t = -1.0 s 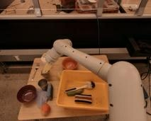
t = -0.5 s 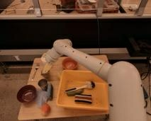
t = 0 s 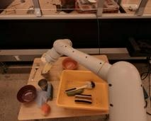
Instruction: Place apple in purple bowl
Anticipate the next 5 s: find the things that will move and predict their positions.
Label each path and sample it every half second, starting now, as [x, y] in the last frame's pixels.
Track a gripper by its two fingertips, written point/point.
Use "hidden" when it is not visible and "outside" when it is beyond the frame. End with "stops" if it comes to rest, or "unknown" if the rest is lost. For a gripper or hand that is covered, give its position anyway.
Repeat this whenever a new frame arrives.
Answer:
robot's right gripper: [43, 71]/[42, 57] [43, 71]/[42, 57] [43, 71]/[42, 57] [43, 72]/[42, 58] [42, 85]/[41, 69] [44, 97]/[43, 78] [45, 100]/[44, 82] [45, 111]/[44, 92] [44, 116]/[42, 97] [43, 118]/[41, 99] outside/[40, 102]

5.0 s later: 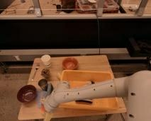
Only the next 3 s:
red apple: [46, 109] [46, 109] [46, 108] [44, 101] [39, 88] [27, 81] [22, 81]
robot's right gripper: outside/[40, 102] [42, 117]/[40, 106] [41, 112]/[40, 107] [39, 105]/[38, 99] [37, 92]/[34, 83] [25, 87]/[21, 78] [20, 87]/[16, 77]

